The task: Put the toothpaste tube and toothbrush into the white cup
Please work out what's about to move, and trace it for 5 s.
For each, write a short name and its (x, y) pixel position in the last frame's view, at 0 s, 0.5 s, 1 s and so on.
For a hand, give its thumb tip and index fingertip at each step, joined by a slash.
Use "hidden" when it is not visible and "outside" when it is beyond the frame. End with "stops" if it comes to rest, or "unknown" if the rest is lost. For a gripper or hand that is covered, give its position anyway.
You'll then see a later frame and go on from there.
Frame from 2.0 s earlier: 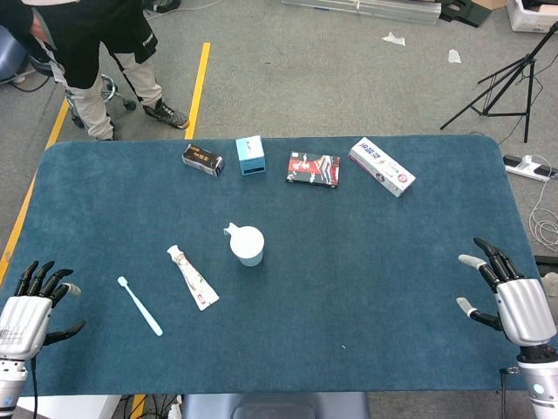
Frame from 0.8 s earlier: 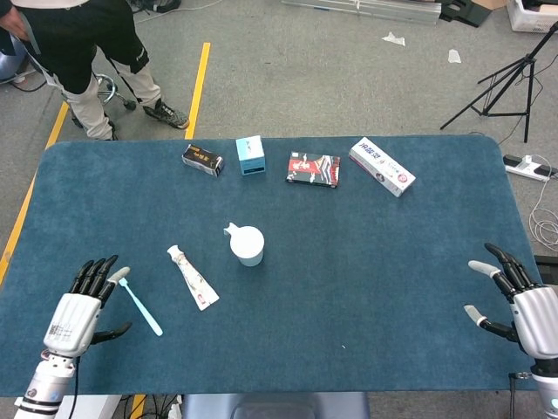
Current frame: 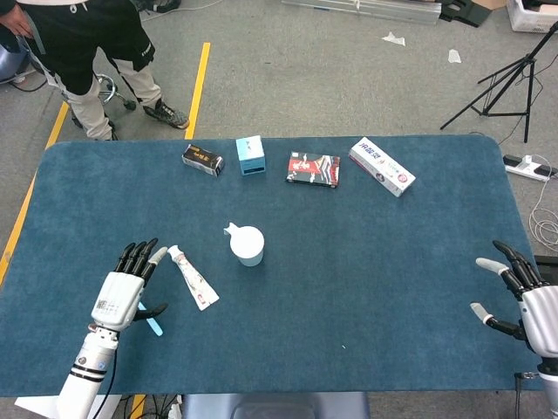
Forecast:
left robot hand: (167, 304)/(167, 248) (180, 289)/(180, 233) (195, 280)/(197, 226) (203, 276)/(207, 223) (209, 277)/(216, 224) (203, 275)/(210, 224) (195, 274)/(204, 224) (200, 282)/(213, 232) (200, 297)/(215, 256) (194, 310)/(213, 273) (180, 309)/(200, 273)

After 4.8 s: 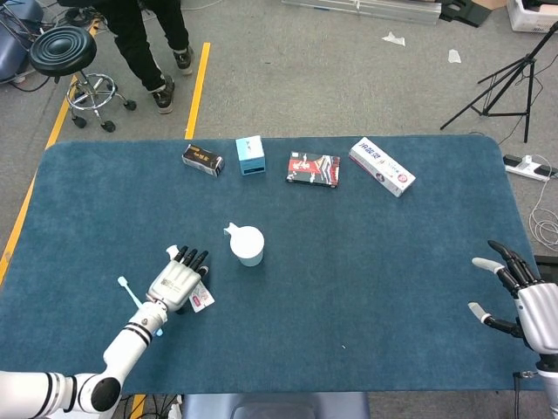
white toothpaste tube: (190, 280) (177, 278) (163, 275) (151, 269) (148, 268) (148, 268) (148, 269) (149, 269) (149, 267) (153, 266) (153, 258)
light blue toothbrush: (140, 306) (140, 306) (138, 308) (129, 313) stops
left robot hand: (186, 309)/(207, 272) (170, 310)/(188, 276) (153, 310)/(169, 277) (136, 304)/(150, 267) (146, 290)/(154, 253) (149, 286)/(153, 255) (153, 284)/(156, 261) (156, 280)/(157, 261) (158, 276)/(158, 260) (160, 274)/(159, 259) (159, 262)/(154, 246)

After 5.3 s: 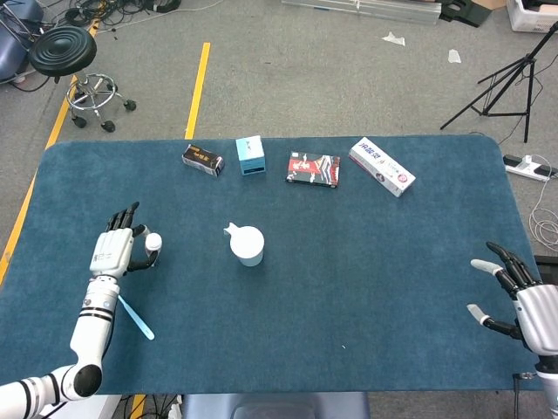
white toothpaste tube: (152, 250) (155, 233) (184, 231) (212, 227) (229, 226) (238, 229) (238, 234) (237, 242) stops
left robot hand: (157, 252)/(148, 233) (157, 236)/(145, 216) (187, 234)/(176, 213) (215, 230)/(205, 208) (230, 229)/(221, 207) (240, 230)/(230, 209) (239, 235)/(229, 214) (237, 247)/(231, 227) (235, 246)/(238, 223) (235, 258)/(225, 205) (194, 270)/(183, 209)

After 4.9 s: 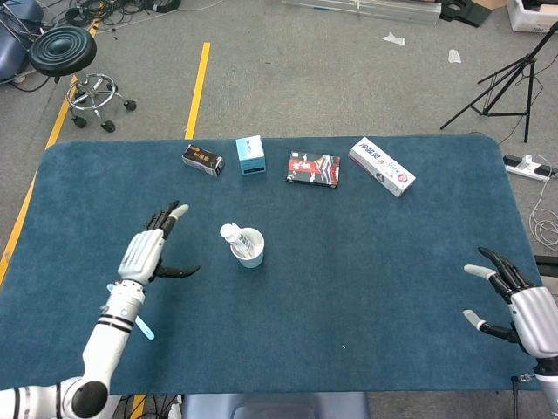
light blue toothbrush: (131, 312) (131, 312) (131, 312) (131, 312) (131, 312) (131, 312) (131, 312) (133, 311) (136, 310) (139, 305) (141, 300)
left robot hand: (200, 266)/(187, 206) (157, 291)/(156, 229) (134, 302)/(143, 245) (122, 317)/(144, 264) (126, 325)/(151, 275) (134, 326)/(157, 278) (137, 325)/(162, 277) (140, 322)/(168, 275) (146, 320)/(174, 273) (153, 313)/(177, 265) (156, 303)/(177, 255)
right robot hand: (464, 311)/(465, 267) (474, 311)/(478, 267) (474, 310)/(478, 266) (472, 310)/(475, 267) stops

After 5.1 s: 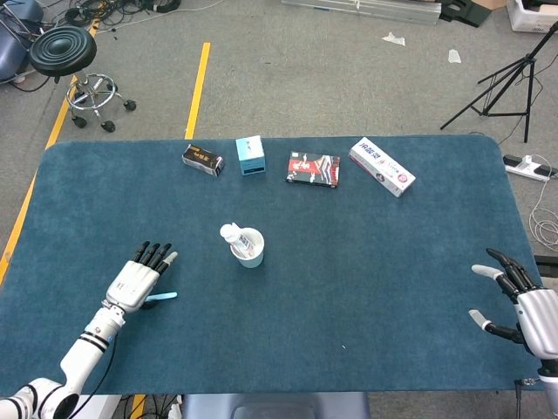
left robot hand: (156, 302)/(177, 253) (152, 312)/(154, 293) (161, 312)/(157, 295) (161, 304)/(158, 295) (161, 303)/(162, 290) (161, 306)/(162, 289) (160, 306)/(160, 293) (158, 305)/(157, 295) (159, 304)/(157, 295) (159, 303)/(154, 295) (158, 300)/(153, 292)

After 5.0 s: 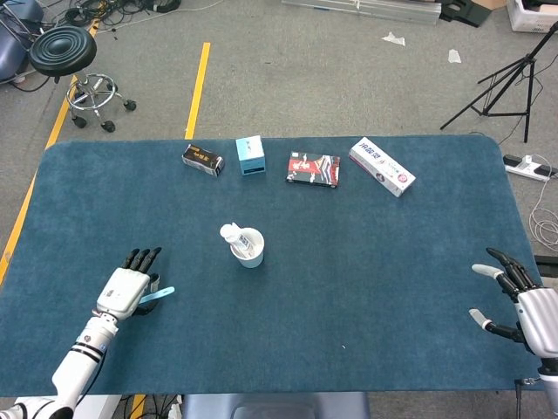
light blue toothbrush: (141, 301) (147, 289) (172, 272) (209, 258) (240, 251) (254, 235) (265, 227) (273, 224) (272, 220) (267, 220) (266, 222)
left robot hand: (158, 300)/(153, 292) (165, 287)/(160, 279) (190, 269)/(185, 260) (224, 255)/(219, 245) (254, 247)/(248, 235) (265, 227)/(259, 217) (273, 219)/(268, 210) (282, 216)/(276, 208) (280, 213)/(275, 204) (275, 213)/(270, 204) (274, 214)/(269, 206)
right robot hand: (470, 310)/(473, 267) (471, 310)/(474, 267) (473, 313)/(476, 269) (472, 320)/(474, 275) (469, 329)/(469, 285) (473, 328)/(474, 283) (476, 328)/(477, 283) (478, 329)/(480, 284) stops

